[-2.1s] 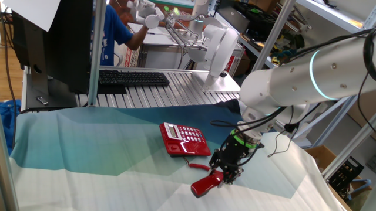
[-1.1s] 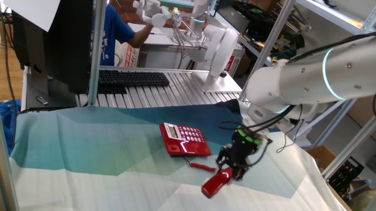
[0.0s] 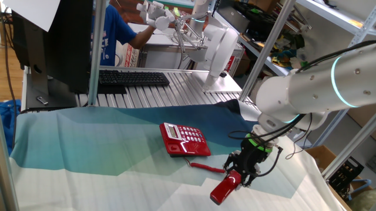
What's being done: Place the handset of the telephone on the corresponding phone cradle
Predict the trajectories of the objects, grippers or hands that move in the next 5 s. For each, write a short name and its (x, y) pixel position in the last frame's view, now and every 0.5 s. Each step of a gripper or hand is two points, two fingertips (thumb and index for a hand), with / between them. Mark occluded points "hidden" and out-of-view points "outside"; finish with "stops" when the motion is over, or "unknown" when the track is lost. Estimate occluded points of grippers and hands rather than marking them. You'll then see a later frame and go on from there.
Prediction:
red telephone handset: (229, 184) (228, 184) (228, 184) (228, 184) (228, 185) (229, 186) (229, 186) (230, 186) (225, 178) (219, 168) (212, 162)
black robot gripper: (226, 181)/(237, 189) (226, 181)/(236, 189) (226, 181)/(236, 189) (226, 181)/(236, 189) (225, 181)/(237, 189) (225, 182)/(237, 189) (225, 182)/(237, 189) (226, 182)/(238, 189) (221, 173)/(233, 181) (215, 164)/(226, 171) (208, 158)/(219, 165)
hand on the right: (156, 17)/(160, 13) (156, 17)/(160, 13) (156, 17)/(160, 13) (156, 17)/(160, 13) (158, 21)/(162, 17) (162, 26)/(166, 23) (164, 30)/(169, 27) (164, 30)/(169, 27) (162, 27)/(167, 23) (160, 23)/(164, 19) (156, 20)/(159, 16)

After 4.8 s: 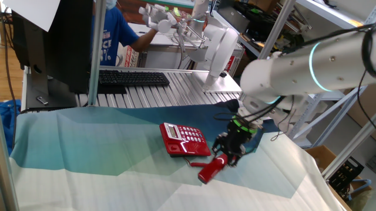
red telephone handset: (216, 165) (205, 158) (203, 157) (203, 157) (204, 158) (203, 158) (202, 159) (203, 156) (203, 153) (200, 145) (195, 140)
black robot gripper: (213, 161)/(223, 168) (201, 153)/(212, 161) (199, 152)/(209, 161) (199, 152)/(209, 161) (199, 153)/(210, 161) (198, 154)/(209, 162) (198, 154)/(209, 163) (199, 152)/(209, 161) (200, 147)/(209, 157) (198, 139)/(205, 149) (193, 135)/(200, 145)
hand on the right: (157, 21)/(162, 17) (153, 18)/(156, 15) (152, 18)/(155, 14) (152, 18)/(155, 14) (158, 23)/(162, 19) (163, 32)/(168, 29) (164, 32)/(169, 29) (165, 33)/(170, 30) (166, 30)/(170, 27) (164, 27)/(169, 24) (162, 23)/(166, 21)

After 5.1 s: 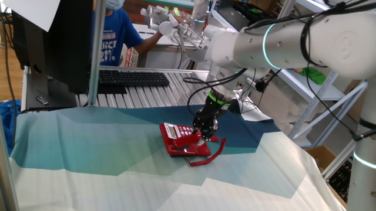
red telephone handset: (194, 139) (194, 137) (192, 138) (191, 141) (191, 144) stops
black robot gripper: (192, 135)/(199, 145) (191, 131)/(197, 141) (189, 133)/(195, 142) (189, 136)/(195, 145) (189, 139)/(194, 148) stops
hand on the right: (161, 23)/(165, 20) (160, 23)/(164, 20) (159, 24)/(163, 21) (159, 27)/(163, 24) (159, 29)/(163, 26) stops

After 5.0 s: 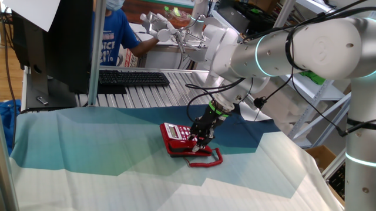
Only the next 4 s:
black robot gripper: (188, 141)/(194, 151) (188, 136)/(197, 155) (190, 132)/(200, 152) (191, 133)/(201, 149) (193, 134)/(203, 147) (197, 133)/(208, 146) (205, 134)/(212, 141) (210, 138)/(214, 140) (211, 139)/(214, 141)
hand on the right: (159, 30)/(163, 28) (158, 30)/(162, 28) (160, 27)/(164, 23) (161, 25)/(165, 22) (162, 23)/(166, 20) (165, 20)/(169, 16) (168, 16)/(172, 13) stops

